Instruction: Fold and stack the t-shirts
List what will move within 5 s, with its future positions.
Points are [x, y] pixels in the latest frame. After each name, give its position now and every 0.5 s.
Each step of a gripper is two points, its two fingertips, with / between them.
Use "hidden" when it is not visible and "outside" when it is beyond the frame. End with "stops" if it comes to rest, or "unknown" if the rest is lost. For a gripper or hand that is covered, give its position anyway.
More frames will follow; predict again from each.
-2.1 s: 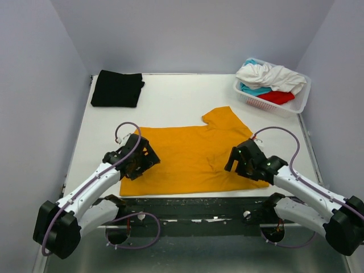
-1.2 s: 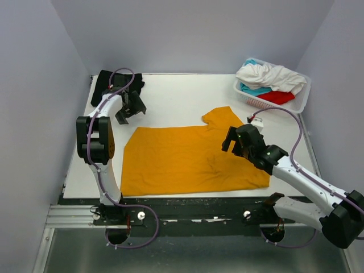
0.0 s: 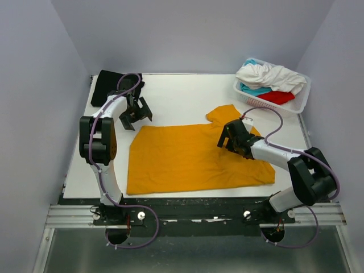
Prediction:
orange t-shirt: [202, 155] [208, 153] [210, 153] [210, 153] [211, 153] [211, 153] [211, 153] [211, 153] [210, 154] [210, 155] [209, 157]
robot's left gripper: [135, 129]/[150, 120] [142, 125]/[158, 116] [150, 122]/[166, 114] [151, 125]/[166, 116] [155, 133]/[167, 128] [157, 134]/[165, 130] [161, 132]/[161, 132] [161, 132]/[161, 132] [161, 132]/[161, 132] [161, 130]/[161, 130] [161, 135]/[161, 135]
robot's right gripper: [221, 143]/[239, 149] [231, 141]/[249, 147] [236, 138]/[254, 142] [240, 137]/[259, 141] [242, 136]/[261, 141] [243, 133]/[262, 138] [236, 118]/[254, 123] [226, 103]/[242, 107] [230, 107]/[235, 109] [239, 107]/[240, 107] [244, 121]/[245, 121]

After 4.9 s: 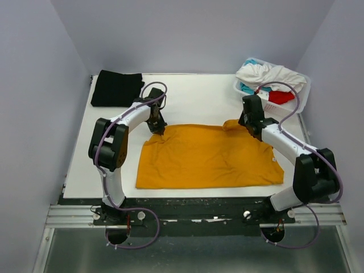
orange t-shirt: [209, 156] [209, 160] [209, 164] stops
robot's left gripper: [162, 134]/[162, 134] [160, 137]/[160, 137] [159, 148]/[160, 148] [148, 164]/[164, 156] [158, 149]/[177, 143] [169, 155]/[187, 151] [141, 163]/[160, 156] [148, 147]/[167, 140] [153, 153]/[172, 149] [130, 163]/[148, 154] [159, 149]/[177, 146]
robot's right gripper: [244, 118]/[244, 119] [246, 130]/[246, 131] [247, 145]/[247, 145] [244, 160]/[253, 164] [236, 149]/[252, 158] [228, 144]/[244, 153] [232, 145]/[247, 155] [233, 144]/[248, 154] [233, 145]/[249, 154] [235, 147]/[252, 156] [236, 145]/[252, 155]

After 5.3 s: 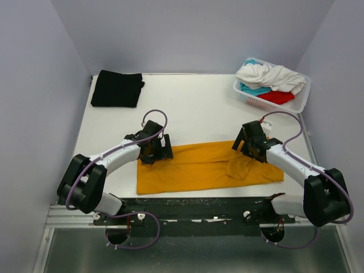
orange t-shirt: [209, 167] [207, 167] [203, 168] [203, 168] [192, 154] [188, 139] [190, 127] [193, 126] stops
robot's left gripper: [154, 162]/[172, 157] [153, 163]/[171, 157] [147, 167]/[165, 160] [147, 167]/[165, 160] [151, 166]/[169, 159] [168, 175]/[185, 168] [190, 177]/[209, 175] [188, 171]/[208, 173] [167, 175]/[183, 172] [182, 176]/[183, 176] [188, 177]/[189, 177]
robot's right gripper: [237, 147]/[254, 156] [214, 154]/[232, 157] [236, 160]/[254, 170] [229, 153]/[247, 163] [222, 136]/[238, 145] [191, 96]/[206, 100] [184, 88]/[197, 90] [188, 86]/[202, 88] [208, 117]/[223, 121] [215, 144]/[230, 150] [215, 168]/[227, 172]

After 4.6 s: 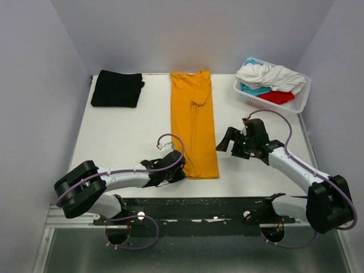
orange t-shirt: [194, 126] [196, 126] [196, 134] [194, 128] [193, 120] [193, 116] stops
robot's left gripper: [185, 176]/[185, 176] [190, 179]/[191, 179] [190, 188]/[190, 188] [190, 176]/[190, 176] [186, 135]/[186, 135] [181, 122]/[181, 122] [173, 120]/[187, 118] [169, 134]/[186, 130] [167, 155]/[179, 150] [175, 150]/[175, 149] [176, 150]/[176, 149]
robot's right gripper: [217, 148]/[232, 154] [214, 170]/[225, 173] [222, 178]/[223, 179] [219, 163]/[221, 164] [212, 129]/[214, 129] [211, 119]/[212, 119] [202, 110]/[217, 116] [210, 119]/[226, 125] [210, 135]/[225, 142] [210, 136]/[224, 143] [212, 144]/[217, 147]

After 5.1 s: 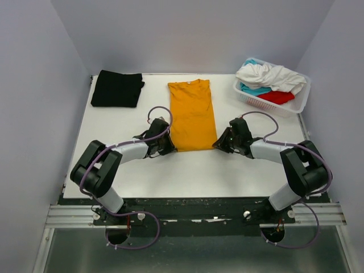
orange t-shirt: [193, 115] [195, 134] [196, 154] [195, 144] [196, 141] [193, 138] [192, 138] [191, 138] [189, 140] stops
robot's left gripper: [176, 150]/[176, 150] [179, 171]/[180, 171] [183, 193]/[184, 193] [176, 159]/[177, 159] [173, 132]/[173, 132] [168, 127]/[169, 126] [163, 124]/[180, 115] [167, 130]/[182, 122] [166, 127]/[182, 120] [158, 126]/[176, 122] [164, 141]/[177, 138]
robot's right gripper: [214, 145]/[216, 146] [221, 163]/[221, 163] [229, 167]/[229, 167] [224, 142]/[224, 142] [217, 118]/[217, 118] [210, 114]/[210, 114] [197, 107]/[212, 114] [189, 113]/[201, 119] [195, 118]/[207, 125] [210, 119]/[224, 126] [216, 119]/[231, 127]

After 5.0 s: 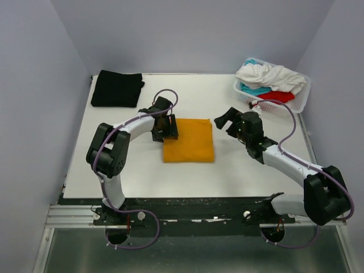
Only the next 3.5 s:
orange t-shirt: [188, 140] [198, 141] [180, 122] [154, 94] [137, 79] [130, 68] [131, 82] [124, 84]
robot's left gripper: [164, 141]/[177, 138] [182, 140]/[183, 140] [170, 111]/[170, 112] [142, 80]/[143, 80] [130, 67]/[130, 68] [126, 58]/[127, 58] [123, 68]/[124, 68] [106, 73]/[109, 74]
robot's right gripper: [216, 119]/[230, 127] [218, 119]/[233, 126] [225, 116]/[240, 123] [230, 117]/[247, 124] [230, 121]/[247, 127] stops

